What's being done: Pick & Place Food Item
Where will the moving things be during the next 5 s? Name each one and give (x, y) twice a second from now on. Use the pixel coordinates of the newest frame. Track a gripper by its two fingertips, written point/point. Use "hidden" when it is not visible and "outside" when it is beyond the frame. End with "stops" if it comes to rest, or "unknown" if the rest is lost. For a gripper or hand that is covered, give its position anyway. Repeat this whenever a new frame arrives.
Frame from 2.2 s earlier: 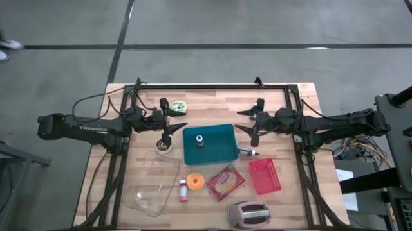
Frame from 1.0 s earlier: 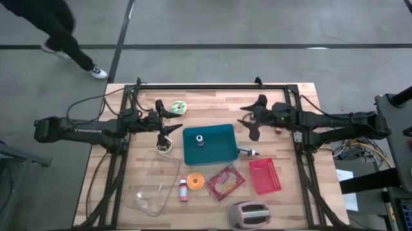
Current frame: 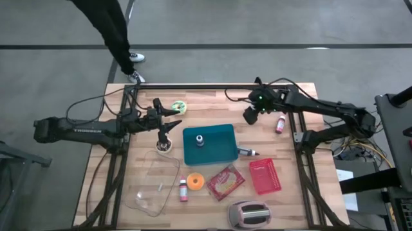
dark blue squeeze bottle: hidden hidden (255, 111) (255, 111) (255, 111) (255, 111) (255, 111) (255, 111) (255, 111) (255, 109) (251, 104)
robot's right gripper: (245, 111)/(251, 105) (249, 113)/(256, 108) (253, 111)/(259, 107) (254, 114)/(261, 110) (251, 115)/(259, 111) (250, 114)/(258, 110) (250, 114)/(257, 111) (250, 114)/(257, 111) (253, 115)/(256, 113) (254, 114)/(255, 113) (250, 104)/(252, 103)

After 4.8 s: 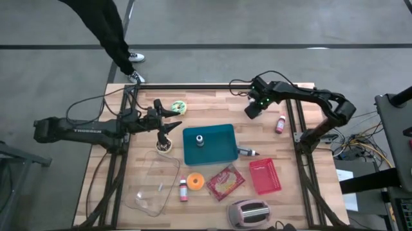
dark blue squeeze bottle: (256, 107) (244, 98) (233, 97) (226, 105) (225, 108) stops
robot's left gripper: (181, 113)/(182, 122) (180, 113)/(181, 123) (186, 113)/(187, 122) (208, 108)/(207, 118) (211, 100)/(211, 109) (221, 101)/(219, 113) (228, 101)/(226, 113) (230, 101)/(228, 113) (229, 103)/(228, 108) stops
robot's right gripper: (253, 109)/(255, 108) (244, 98)/(245, 96) (231, 101)/(232, 99) (226, 108)/(226, 105) (225, 114)/(225, 111) stops

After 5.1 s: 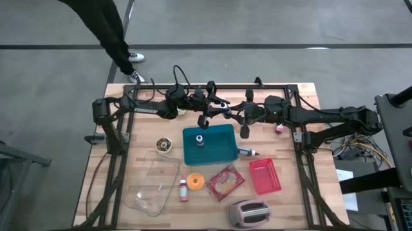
dark blue squeeze bottle: (225, 110) (226, 112) (224, 112) (223, 111) (220, 115) (217, 120) (215, 124) (212, 129) (215, 132) (215, 135) (216, 136)
robot's left gripper: (230, 105)/(229, 110) (230, 107)/(229, 112) (229, 106)/(228, 112) (228, 105)/(227, 111) (225, 110)/(224, 116) (218, 118)/(217, 123) (220, 124)/(219, 129) (218, 125)/(218, 129) (222, 128)/(221, 132) (224, 132)/(223, 136) (221, 135)/(218, 139)
robot's right gripper: (225, 114)/(225, 110) (225, 115)/(227, 106) (226, 117)/(228, 106) (229, 117)/(232, 106) (245, 114)/(247, 103) (254, 117)/(256, 107) stops

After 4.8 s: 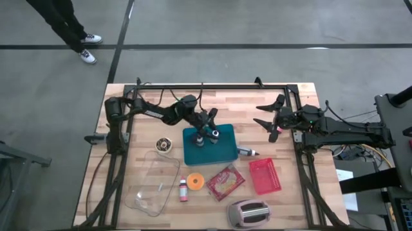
dark blue squeeze bottle: (215, 136) (218, 134) (221, 133) (224, 133) (223, 132) (222, 133) (222, 134) stops
robot's left gripper: (221, 135)/(218, 139) (226, 134)/(222, 137) (228, 132)/(224, 134) (229, 132)/(224, 134) (227, 132)/(223, 134) (227, 132)/(223, 135) (227, 134)/(223, 136) (227, 135)/(223, 138) (228, 135)/(223, 138) (228, 133)/(223, 136) (228, 128)/(223, 131)

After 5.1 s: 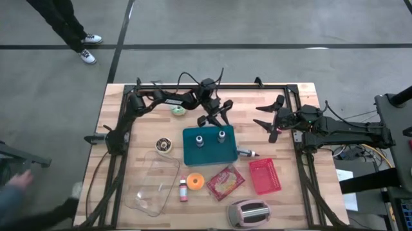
robot's left gripper: (229, 126)/(224, 129) (223, 112)/(221, 118) (196, 110)/(196, 116) (184, 113)/(185, 120) (183, 118)/(184, 124) stops
robot's right gripper: (253, 119)/(255, 109) (253, 120)/(255, 110) (252, 121)/(254, 111) (249, 121)/(251, 111) (247, 123)/(249, 113) (249, 129)/(251, 120) (250, 128)/(253, 120) (252, 124)/(256, 117) (255, 118)/(260, 113) (253, 115)/(258, 109) (250, 114)/(255, 108)

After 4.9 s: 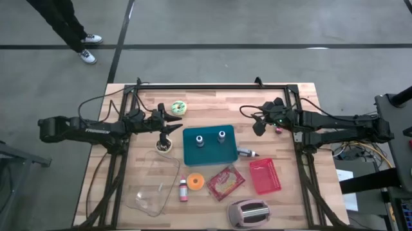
robot's right gripper: (251, 115)/(256, 108) (250, 114)/(255, 107) (249, 114)/(255, 108) (249, 115)/(255, 109) (249, 112)/(255, 108) (269, 117)/(277, 113) (268, 130)/(274, 125) (268, 127)/(275, 124) (271, 132)/(280, 132) (274, 130)/(283, 129) (273, 123)/(281, 123)

